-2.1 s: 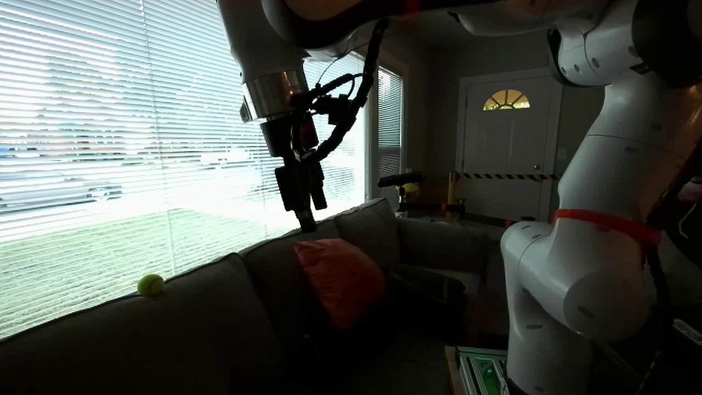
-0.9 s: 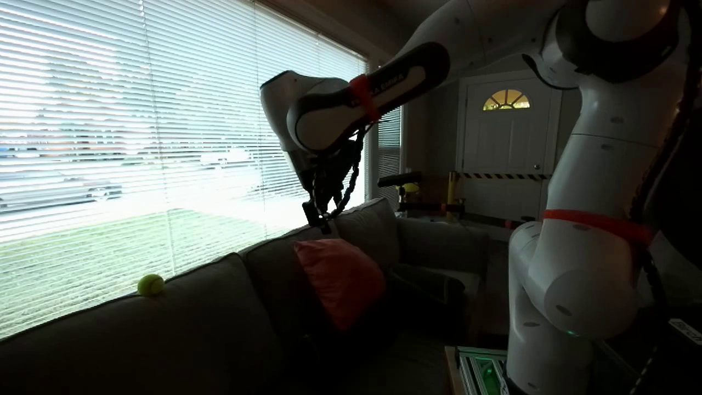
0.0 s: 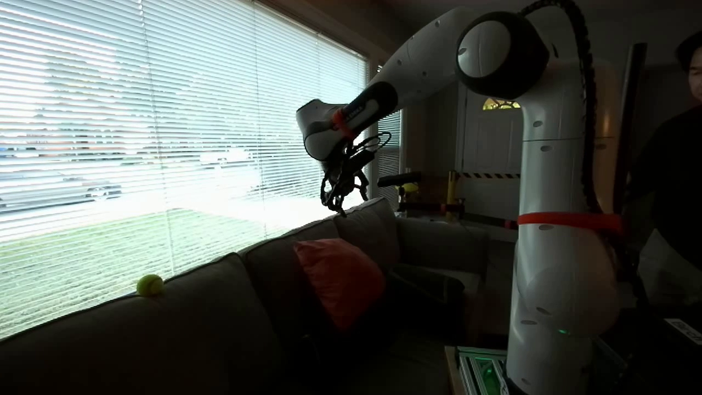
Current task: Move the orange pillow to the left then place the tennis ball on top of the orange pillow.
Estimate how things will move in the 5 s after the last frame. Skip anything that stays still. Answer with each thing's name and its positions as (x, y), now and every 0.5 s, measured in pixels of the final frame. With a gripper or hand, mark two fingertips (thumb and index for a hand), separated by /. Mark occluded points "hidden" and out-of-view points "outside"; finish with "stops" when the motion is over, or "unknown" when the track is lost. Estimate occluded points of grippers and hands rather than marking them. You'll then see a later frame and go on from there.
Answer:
operator's hand: outside outside (600, 198)/(591, 205) (598, 195)/(588, 203) (594, 192)/(583, 199) (590, 188)/(579, 195) (590, 203)/(578, 211) (597, 211)/(586, 220) (598, 204)/(587, 213) (589, 210)/(576, 218) (586, 215)/(574, 223)
gripper: (365, 200)/(346, 216) (363, 200)/(344, 216) (343, 222)/(324, 236) (328, 232)/(308, 244) (325, 228)/(307, 239) (311, 233)/(293, 244) (307, 225)/(288, 235) (320, 236)/(303, 248) (309, 240)/(290, 252) (305, 242)/(286, 254) (320, 242)/(302, 254)

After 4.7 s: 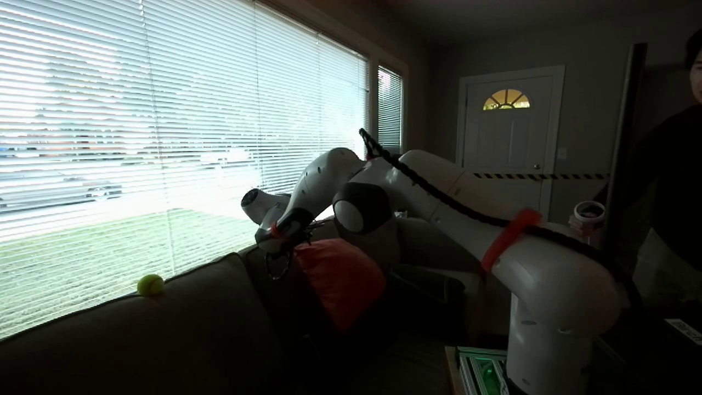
orange pillow: (342, 282) (345, 282) (349, 282) (351, 278) (348, 268) (344, 261) (347, 262) (349, 262) (353, 293) (349, 327) (348, 352)
operator's hand: (585, 214)/(571, 222) (587, 215)/(575, 223) (590, 217)/(579, 224) (631, 195)/(618, 202) (686, 160)/(675, 169) (687, 145)/(677, 154) (643, 156)/(632, 164) (600, 167)/(588, 175) (596, 186)/(585, 193) (602, 195)/(593, 203) (602, 182)/(592, 190)
gripper: (309, 242)/(291, 254) (325, 242)/(308, 255) (335, 244)/(325, 253) (335, 238)/(333, 240) (335, 221)/(334, 223) (347, 189)/(345, 192) (350, 179)/(348, 182) (347, 188)/(345, 190) (345, 218)/(344, 221) (339, 260)/(339, 264) (340, 283)/(339, 287)

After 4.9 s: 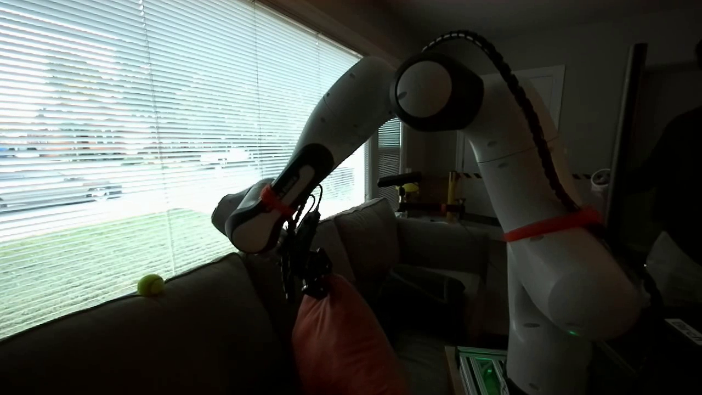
orange pillow: (348, 351) (348, 356) (333, 371) (309, 382) (283, 391) stops
operator's hand: (603, 180)/(593, 188) (597, 187)/(587, 195) (601, 191)/(590, 199) (627, 196)/(615, 205) (648, 208)/(632, 218) (652, 201)/(634, 211) (650, 165)/(634, 176) (630, 145)/(618, 154) (603, 136)/(590, 146) (617, 149)/(605, 160) (644, 174)/(629, 185)
gripper: (340, 282)/(339, 286) (339, 286)/(338, 290) (325, 308)/(323, 312) (277, 336)/(275, 340) (231, 385)/(227, 390) outside (207, 391)/outside (208, 305)/(184, 338) (203, 265)/(177, 288) (199, 264)/(168, 284) (194, 262)/(163, 280)

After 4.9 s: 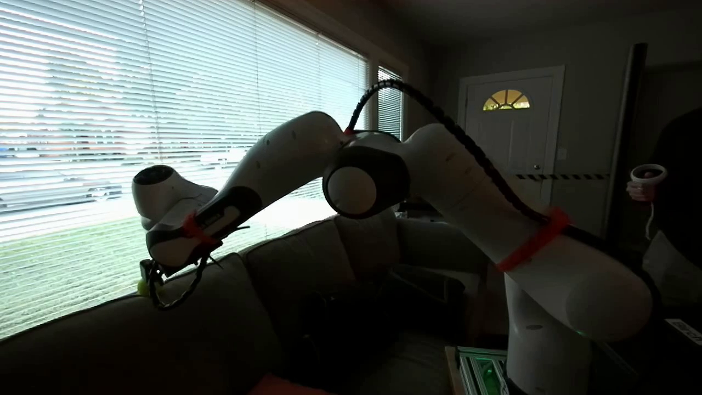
yellow-green tennis ball: (150, 285) (150, 285) (150, 285) hidden hidden hidden hidden hidden (186, 247) (215, 278) (225, 289)
operator's hand: (645, 176)/(629, 187) (641, 163)/(629, 172) (636, 162)/(625, 171) (635, 167)/(614, 178) (633, 171)/(608, 182) (634, 172)/(610, 182) (639, 161)/(629, 171) (648, 140)/(636, 151) (648, 183)/(639, 190) (641, 191)/(631, 197) (609, 176)/(599, 183)
gripper: (194, 262)/(163, 281) (188, 264)/(155, 276) (173, 267)/(136, 275) (172, 269)/(136, 278) (167, 276)/(131, 285) (168, 277)/(133, 286) (164, 279)/(139, 285) (155, 247)/(129, 253) (188, 235)/(164, 243) (227, 270)/(206, 284) (239, 279)/(219, 295)

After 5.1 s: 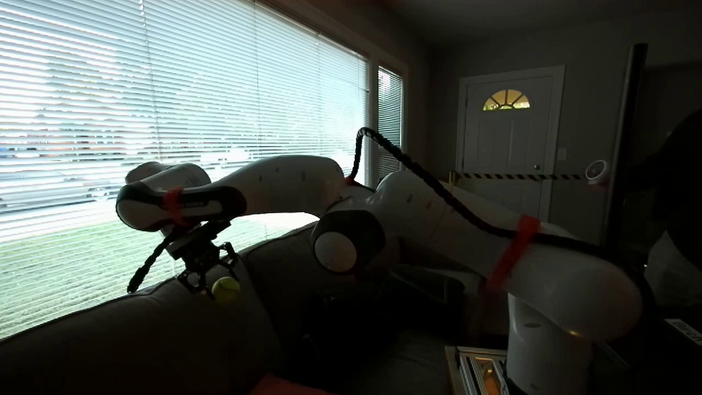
yellow-green tennis ball: (226, 290) (218, 305) (213, 318) (190, 336) (186, 337) (182, 337) (198, 316) (243, 293) (261, 291) (263, 301) (276, 317)
operator's hand: (599, 171)/(589, 179) (630, 195)/(622, 203) (629, 203)/(618, 211) (591, 163)/(579, 172) (603, 180)/(592, 189) (631, 196)/(622, 204) (633, 203)/(622, 212) (624, 219)/(617, 226) (601, 177)/(591, 185) (613, 155)/(601, 164) (630, 176)/(620, 184)
gripper: (237, 279)/(217, 295) (230, 294)/(209, 314) (224, 305)/(203, 327) (202, 323)/(179, 345) (201, 322)/(179, 345) (193, 325)/(169, 346) (207, 309)/(189, 323) (249, 285)/(237, 302) (270, 283)/(259, 302) (266, 287)/(255, 307) (276, 311)/(269, 335)

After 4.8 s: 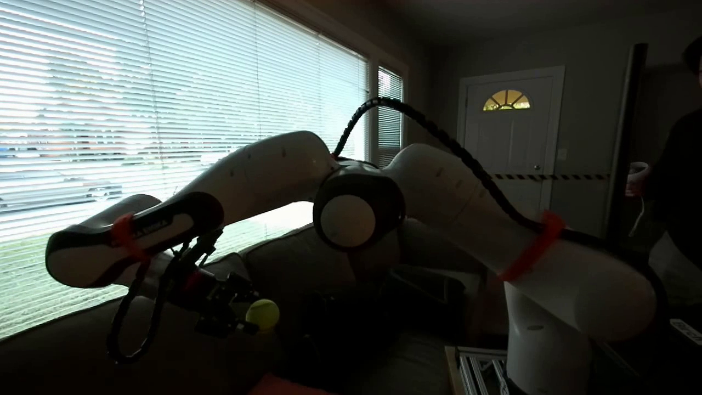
yellow-green tennis ball: (262, 315) (297, 319) (331, 326) (353, 328) (340, 341) (315, 359) (304, 365) (287, 375) hidden hidden hidden
operator's hand: (636, 172)/(626, 181) (622, 181)/(611, 189) (612, 183)/(601, 191) (648, 173)/(633, 182) (647, 171)/(634, 179) (626, 172)/(612, 179) (606, 162)/(596, 170) (616, 171)/(603, 177) (621, 184)/(607, 192) (636, 156)/(626, 164) (604, 169)/(592, 178)
gripper: (267, 304)/(257, 326) (298, 314)/(293, 338) (332, 311)/(333, 335) (356, 315)/(358, 341) (342, 330)/(339, 356) (313, 342)/(305, 366) (310, 347)/(301, 371) (292, 358)/(281, 383) (281, 388)/outside outside outside

